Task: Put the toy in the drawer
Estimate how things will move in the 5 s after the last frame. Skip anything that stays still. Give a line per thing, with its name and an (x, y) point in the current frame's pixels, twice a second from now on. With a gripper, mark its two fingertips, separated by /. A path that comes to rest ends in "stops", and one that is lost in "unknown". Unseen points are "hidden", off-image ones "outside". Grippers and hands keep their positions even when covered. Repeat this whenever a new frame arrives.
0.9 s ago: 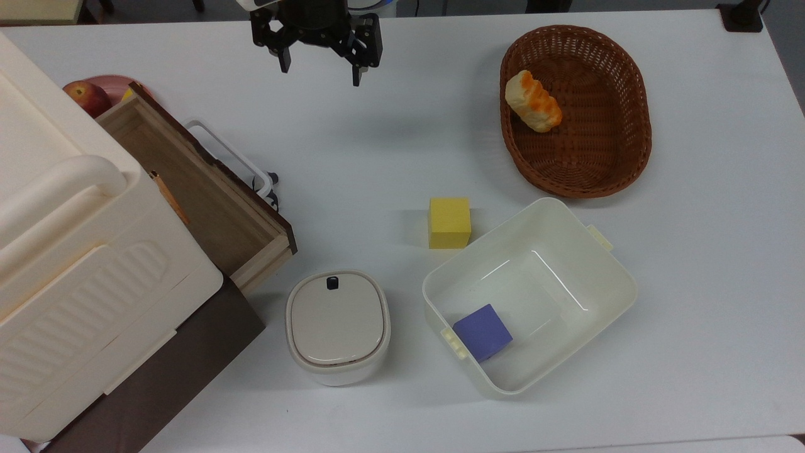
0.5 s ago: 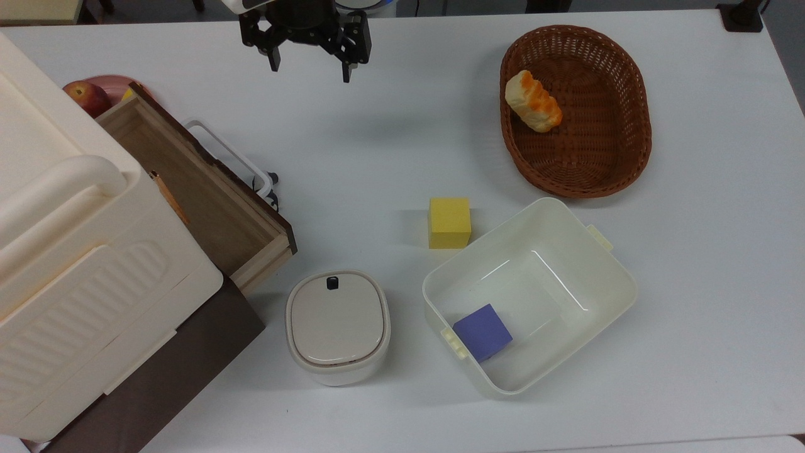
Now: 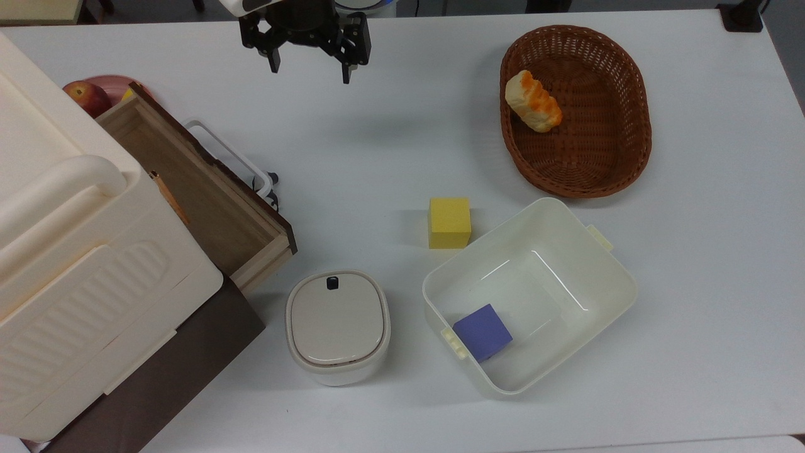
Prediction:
toy panda: (264, 194) (264, 194) (264, 194) (264, 194) (264, 194) (264, 194) (267, 195) (285, 196) (318, 169) (292, 138) (204, 143)
gripper: (278, 67)/(344, 76) (263, 85)/(326, 89) (265, 118)/(325, 118) (256, 142)/(313, 142) (262, 159)/(314, 161) (255, 176)/(306, 179) (255, 191)/(291, 193) (273, 193)/(294, 194) (310, 168)/(331, 168) (282, 141)/(308, 142) (196, 127)/(225, 129)

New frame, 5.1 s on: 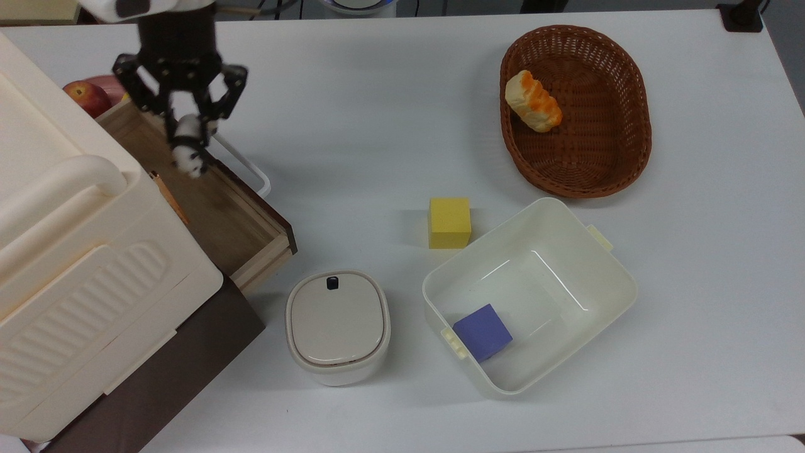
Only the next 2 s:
toy panda: (189, 145) (203, 215) stops
gripper: (177, 139)/(206, 141) (162, 197)/(205, 201) (145, 173)/(219, 180) (245, 107)/(314, 117) (266, 95)/(331, 107)

